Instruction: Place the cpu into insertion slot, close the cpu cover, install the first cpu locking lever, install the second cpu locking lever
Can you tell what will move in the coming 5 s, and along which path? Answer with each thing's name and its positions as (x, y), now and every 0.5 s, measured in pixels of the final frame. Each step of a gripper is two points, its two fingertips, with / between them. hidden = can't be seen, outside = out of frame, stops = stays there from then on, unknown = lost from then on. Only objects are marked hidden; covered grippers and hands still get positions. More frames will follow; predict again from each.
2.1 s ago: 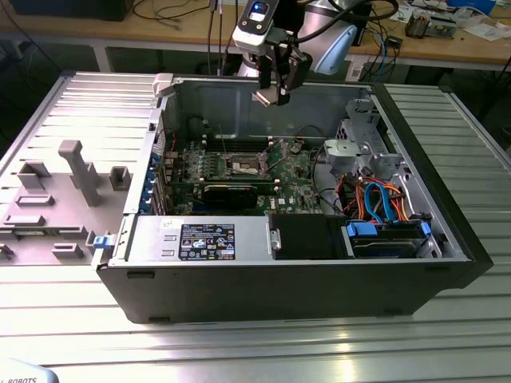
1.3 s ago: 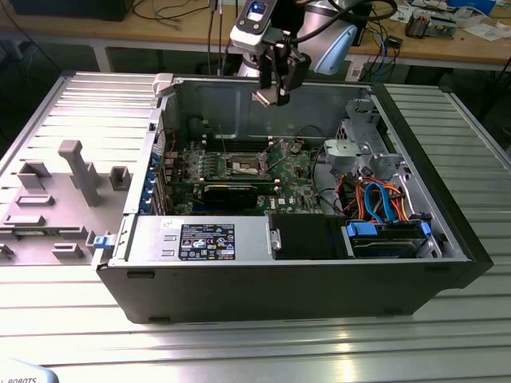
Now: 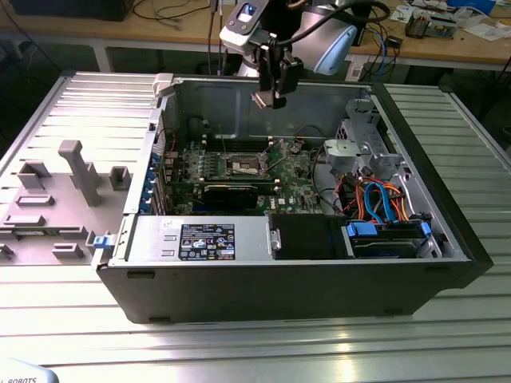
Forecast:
silver CPU chip: (267, 99) (266, 101) (265, 103) (264, 105) (264, 105) (264, 105) (264, 106) (263, 107) (263, 110) (263, 113) (263, 117)
gripper: (277, 106)/(265, 92) (276, 108)/(267, 93) (275, 111)/(268, 96) (274, 113)/(268, 99) (273, 113)/(268, 99) (273, 113)/(268, 99) (272, 113)/(268, 99) (272, 115)/(268, 100) (272, 118)/(268, 103) (271, 122)/(267, 107) (271, 125)/(267, 110)

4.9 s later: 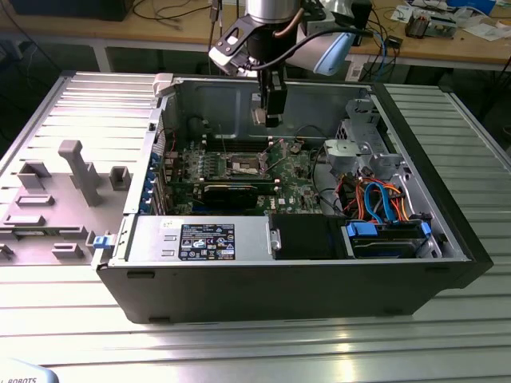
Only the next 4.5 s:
silver CPU chip: (263, 117) (263, 117) (263, 117) (261, 118) (259, 120) (256, 123) (253, 128) (251, 132) (248, 140) (245, 147)
gripper: (271, 125)/(267, 110) (270, 125)/(267, 110) (270, 125)/(267, 110) (270, 125)/(267, 110) (269, 126)/(265, 111) (263, 131)/(260, 116) (260, 135)/(257, 120) (258, 139)/(255, 124) (255, 147)/(254, 132) (250, 156)/(249, 141)

